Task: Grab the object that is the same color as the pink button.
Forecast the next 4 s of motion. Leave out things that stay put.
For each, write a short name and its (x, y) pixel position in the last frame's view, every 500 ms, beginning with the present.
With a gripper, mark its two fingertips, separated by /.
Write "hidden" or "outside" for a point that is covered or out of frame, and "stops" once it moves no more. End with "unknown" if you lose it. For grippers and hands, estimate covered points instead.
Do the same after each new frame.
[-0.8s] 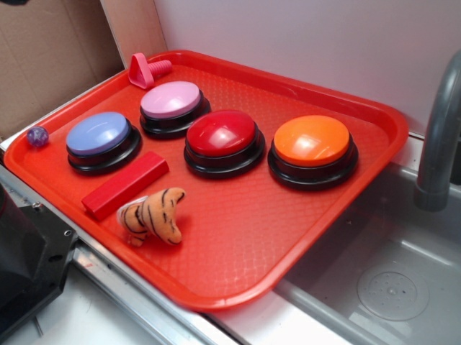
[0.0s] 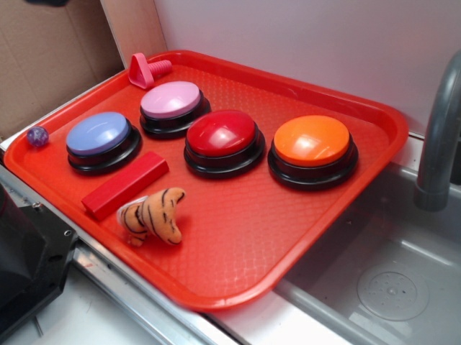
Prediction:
pink toy bolt: (147, 70) (147, 70) (147, 70) (147, 70) (139, 72) (130, 75) (122, 72) (117, 65) (122, 56)
robot's right gripper: outside/(59, 4) (63, 9)/(121, 6) (92, 29)/(145, 21) (105, 59)/(151, 46) (103, 78)/(143, 62) (108, 87)/(146, 70) (115, 82)/(142, 70) (118, 57)/(135, 52) (123, 56)/(143, 52)

